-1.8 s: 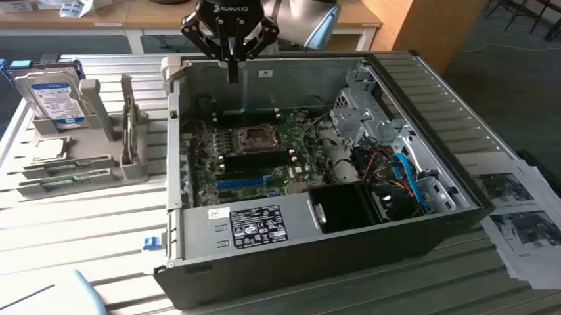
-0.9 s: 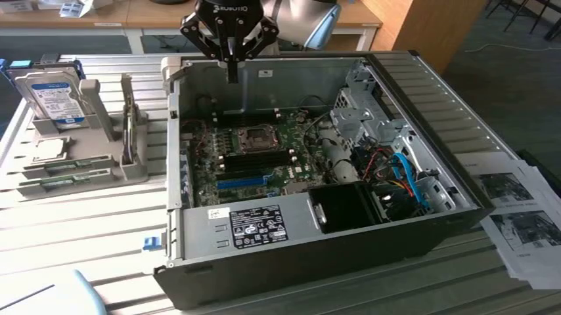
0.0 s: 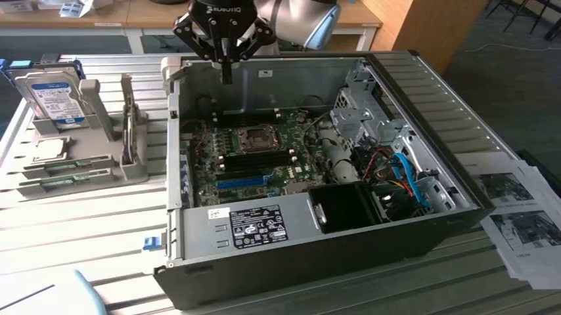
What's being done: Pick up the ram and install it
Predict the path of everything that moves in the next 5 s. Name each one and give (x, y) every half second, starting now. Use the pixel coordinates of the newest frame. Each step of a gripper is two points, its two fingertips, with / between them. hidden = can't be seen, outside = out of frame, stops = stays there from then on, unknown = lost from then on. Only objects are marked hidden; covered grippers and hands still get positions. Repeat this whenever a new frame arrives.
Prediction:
black robot gripper: (224, 83)/(230, 83) (219, 84)/(224, 84) (213, 84)/(218, 84) (207, 85)/(212, 85) (203, 85)/(208, 85) (199, 86)/(204, 86) (195, 87)/(200, 87) (189, 88)/(194, 88) (183, 88)/(188, 88) (175, 89)/(180, 89) (168, 90)/(173, 90)

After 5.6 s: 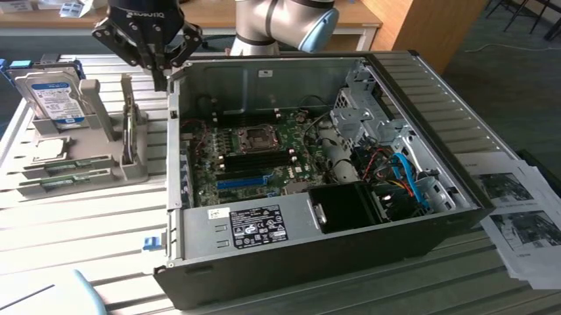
black robot gripper: (159, 90)/(164, 90) (149, 91)/(155, 91) (140, 92)/(146, 92) (128, 93)/(134, 93) (116, 94)/(122, 94) (114, 94)/(120, 94) (112, 94)/(119, 94) (110, 94)/(117, 94) (108, 94)/(115, 94) (105, 94)/(113, 94) (103, 95)/(110, 94)

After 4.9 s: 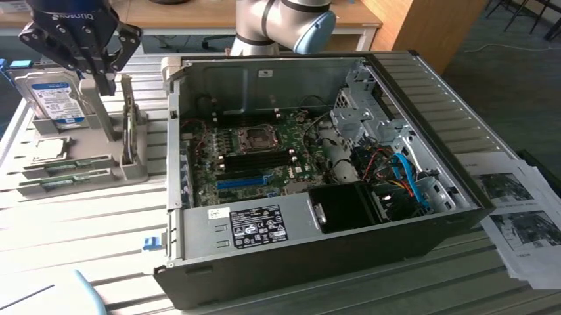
black robot gripper: (103, 94)/(111, 94) (99, 95)/(107, 94) (93, 96)/(101, 95) (85, 96)/(93, 95) (74, 97)/(82, 96) (62, 98)/(71, 97) (51, 98)/(59, 97) (39, 99)/(48, 98) (27, 99)/(36, 98) (19, 99)/(27, 98) (15, 100)/(24, 99)

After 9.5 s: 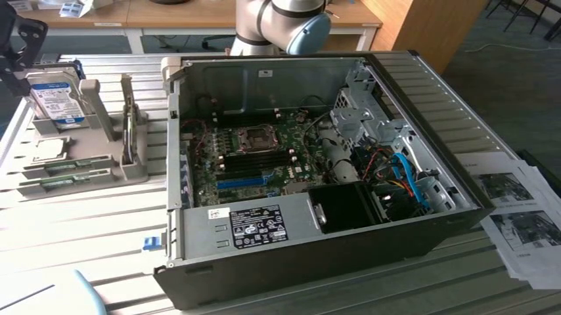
black robot gripper: (18, 95)/(26, 94) (21, 90)/(29, 90) (23, 87)/(31, 87) stops

